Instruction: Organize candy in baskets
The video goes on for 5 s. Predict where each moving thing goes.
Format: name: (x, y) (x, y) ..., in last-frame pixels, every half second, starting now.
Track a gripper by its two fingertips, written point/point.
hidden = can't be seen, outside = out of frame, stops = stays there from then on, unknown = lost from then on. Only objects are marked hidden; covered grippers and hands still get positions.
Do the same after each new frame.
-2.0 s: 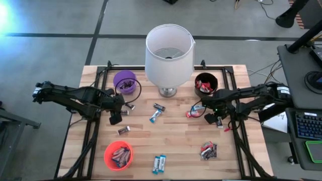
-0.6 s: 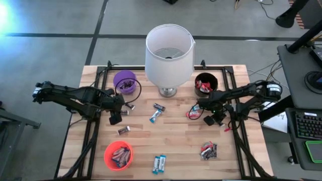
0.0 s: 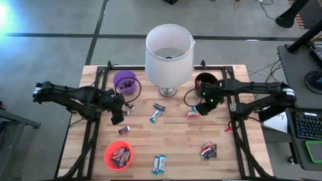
brown candy bar: hidden hidden hidden hidden (153, 106) (152, 106) (151, 107) (149, 113) (149, 114) (148, 116) (148, 117)
robot's left gripper: (121, 107)/(123, 111) (130, 110)/(131, 114) (133, 110)/(132, 116) (141, 109)/(140, 117) (146, 106)/(145, 113) (147, 104)/(147, 112) (148, 105)/(147, 113) (149, 105)/(147, 113) (150, 107)/(148, 114) (150, 109)/(149, 114) (149, 113)/(149, 114)
robot's right gripper: (204, 112)/(204, 112) (187, 108)/(187, 108) (169, 114)/(169, 114) (153, 114)/(153, 113) (149, 110)/(150, 110) (148, 111)/(148, 111) (147, 112)/(147, 111) (147, 114)/(147, 114) (148, 117)/(148, 116) stops

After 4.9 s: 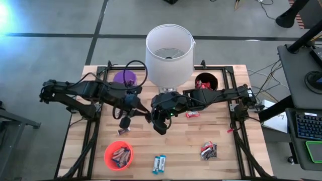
brown candy bar: (148, 117) (147, 118) (145, 117) (139, 109) (132, 95) hidden (122, 74) hidden (128, 82) stops
robot's left gripper: (149, 113)/(149, 114) (148, 114)/(148, 114) (147, 115)/(147, 115) (139, 106)/(139, 106) (131, 90)/(131, 90) (124, 78)/(124, 78) (123, 77)/(123, 77) (124, 78)/(125, 80) (122, 77)/(124, 81) stops
robot's right gripper: (147, 118)/(147, 117) (147, 118)/(147, 117) (147, 119)/(147, 117) (156, 119)/(157, 114) (175, 118)/(176, 113) (185, 113)/(186, 108) (195, 108)/(197, 104) (199, 107)/(201, 102) (201, 110)/(202, 105) (199, 116)/(200, 111) (195, 119)/(196, 114)

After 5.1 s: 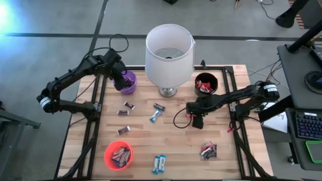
red candy bar: (193, 114) (193, 114) (193, 114) (193, 114) (193, 113) hidden hidden (203, 86) (204, 83) stops
robot's left gripper: (122, 77)/(124, 81) (122, 77)/(124, 81) (122, 77)/(124, 81) (122, 77)/(124, 81) (122, 77)/(124, 81) (121, 78)/(124, 82) (121, 78)/(123, 82) (121, 78)/(123, 82) (119, 78)/(121, 82) (118, 80)/(120, 84) (117, 84)/(119, 89)
robot's right gripper: (194, 118)/(195, 113) (193, 117)/(193, 112) (194, 118)/(194, 112) (194, 117)/(195, 111) (194, 115)/(194, 115) (196, 112)/(196, 112) (207, 101)/(208, 101) (209, 86)/(209, 86) (209, 83)/(210, 83) (208, 80)/(211, 78) (208, 81)/(211, 77)

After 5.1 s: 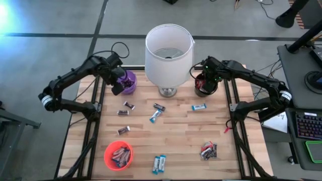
robot's left gripper: (117, 85)/(120, 89) (122, 95)/(124, 101) (125, 104)/(124, 111) (126, 103)/(126, 110) (128, 104)/(127, 111) (127, 106)/(125, 112) (130, 104)/(128, 110) (131, 102)/(129, 109) (130, 103)/(129, 108) (131, 106)/(131, 106) (134, 99)/(134, 99)

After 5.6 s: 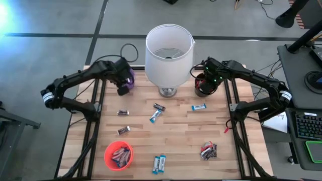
robot's left gripper: (124, 82)/(124, 82) (116, 75)/(116, 75) (115, 73)/(117, 76) (122, 76)/(125, 79) (123, 80)/(125, 84) (121, 79)/(123, 83) (120, 80)/(122, 84) stops
robot's right gripper: (207, 86)/(211, 83) (208, 86)/(211, 84) (208, 87)/(211, 84) (201, 95)/(204, 93) (200, 108)/(204, 106) (197, 123)/(201, 122) (196, 136)/(201, 135) (201, 142)/(207, 142) (200, 143)/(205, 143) (207, 144)/(210, 139) (211, 143)/(211, 137)

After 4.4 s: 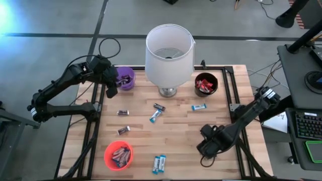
red candy bar: hidden hidden hidden hidden hidden hidden (204, 139) (202, 119) (203, 101) (206, 86) (206, 81)
robot's right gripper: (206, 143)/(210, 140) (210, 142)/(211, 137) (209, 148)/(209, 142) (208, 149)/(208, 143) (210, 146)/(210, 142) (210, 144)/(210, 144) (207, 142)/(207, 142) (202, 120)/(202, 120) (201, 103)/(201, 103) (210, 89)/(210, 89) (209, 85)/(209, 85)

